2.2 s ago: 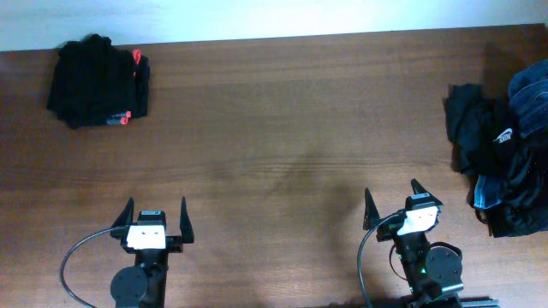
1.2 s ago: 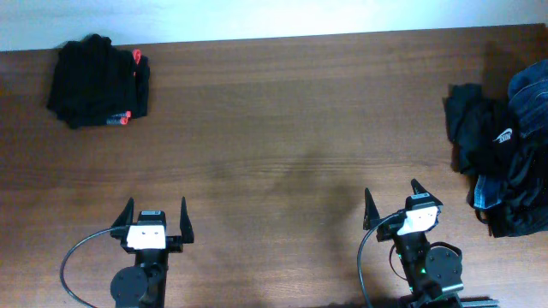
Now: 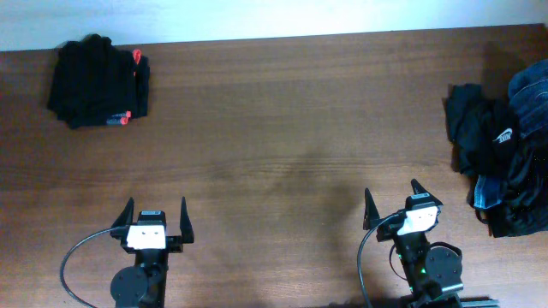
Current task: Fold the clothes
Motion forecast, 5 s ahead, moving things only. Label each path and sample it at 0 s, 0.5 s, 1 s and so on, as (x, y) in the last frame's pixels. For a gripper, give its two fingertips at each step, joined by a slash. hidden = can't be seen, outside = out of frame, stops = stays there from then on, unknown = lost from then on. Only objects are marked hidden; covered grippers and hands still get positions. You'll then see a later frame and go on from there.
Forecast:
robot's right gripper: (369, 190)/(413, 181) (369, 189)/(413, 181) (369, 189)/(413, 181) (369, 190)/(413, 181) (369, 190)/(413, 181) (369, 190)/(413, 181) (369, 190)/(413, 181) (370, 189)/(414, 181) (414, 173)/(470, 171) (464, 144)/(537, 151) (481, 160)/outside

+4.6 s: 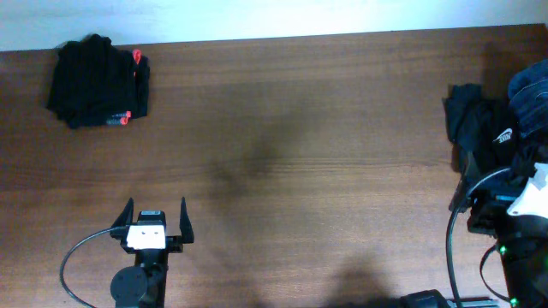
black pants: (522, 195) (522, 195) (522, 195) (522, 195) (522, 195) (522, 195) (521, 192) (508, 122) (421, 104) (348, 102) (324, 101)
blue jeans: (521, 130) (521, 130) (521, 130) (521, 130) (521, 130) (521, 130) (521, 130) (516, 138) stops
robot's right gripper: (468, 150)/(541, 158) (489, 155)/outside (531, 144)/outside outside outside (539, 181)/outside (539, 199)/(540, 200) outside (460, 2)/(461, 2) (325, 25)/(326, 24) (322, 18)/(322, 17)

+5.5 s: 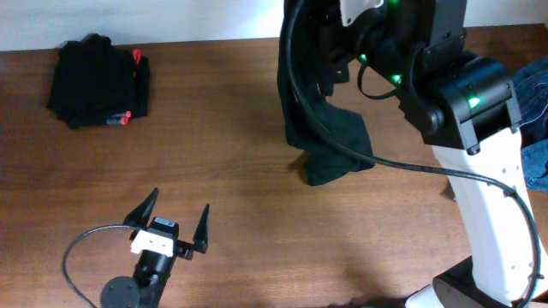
black pants: (320, 96) (281, 88) (260, 82) (250, 76) (240, 70) (235, 70) (231, 70) (250, 90) (293, 113) (295, 127) (287, 132)
robot's left gripper: (154, 189)/(203, 202) (161, 161)/(208, 182) (203, 151)/(235, 175) (222, 160)/(264, 176) (217, 164)/(260, 167) (218, 172)/(258, 175) (221, 169)/(221, 169) (169, 158)/(169, 158) (138, 155)/(138, 155) (109, 151)/(109, 151) (96, 149)/(96, 149)
robot's right gripper: outside outside outside outside outside outside outside outside (402, 55)/(403, 55) (424, 89)/(425, 89) (412, 105)/(413, 105)

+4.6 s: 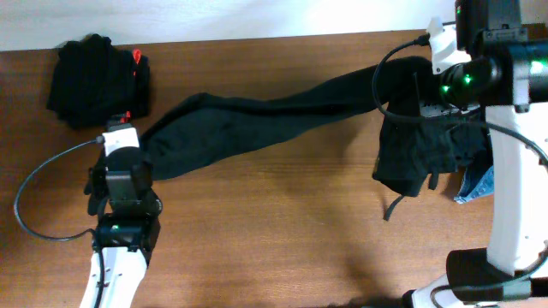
black pants: (295, 130) (285, 132) (286, 119) (287, 121) (284, 127) (281, 133) (281, 131) (282, 125) (282, 118) (283, 117) (286, 129)
robot's left gripper: (102, 153)/(102, 153) (98, 149)/(98, 149) (85, 156)/(85, 156) (88, 155)/(88, 155) (100, 164)/(100, 164) (96, 164)/(96, 164) (94, 164)/(94, 164) (93, 162)/(93, 162) (86, 155)/(86, 155) (76, 153)/(76, 153) (80, 163)/(80, 163)
robot's right gripper: (425, 95)/(426, 94) (409, 105)/(410, 104) (414, 78)/(414, 78) (412, 84)/(412, 83) (403, 101)/(407, 100) (387, 115)/(425, 100) (397, 131)/(437, 125) (406, 131)/(419, 128) (429, 95)/(430, 95) (428, 74)/(429, 74) (426, 89)/(427, 89)

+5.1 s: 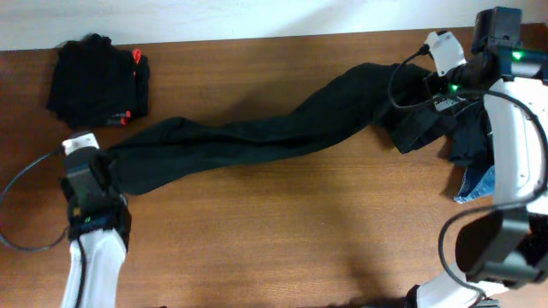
black pants: (287, 131) (294, 160) (292, 178) (290, 187) (285, 193) (281, 198) (274, 182) (267, 150) (266, 127) (266, 104) (260, 117)
robot's left gripper: (77, 165)/(77, 165) (79, 195)/(79, 195) (82, 193)/(82, 193) (96, 209)/(96, 209) (90, 210)/(90, 210) (88, 206)/(88, 206) (90, 191)/(90, 191) (96, 174)/(96, 174) (98, 165)/(98, 165) (75, 138)/(75, 138) (69, 147)/(69, 147)
robot's right gripper: (428, 90)/(429, 89) (438, 113)/(440, 113) (436, 151)/(437, 151) (435, 155)/(437, 156) (428, 178)/(430, 178) (431, 181)/(433, 182) (423, 168)/(425, 168) (425, 122)/(427, 122) (419, 118)/(421, 118) (420, 78)/(421, 78) (419, 75)/(420, 75)

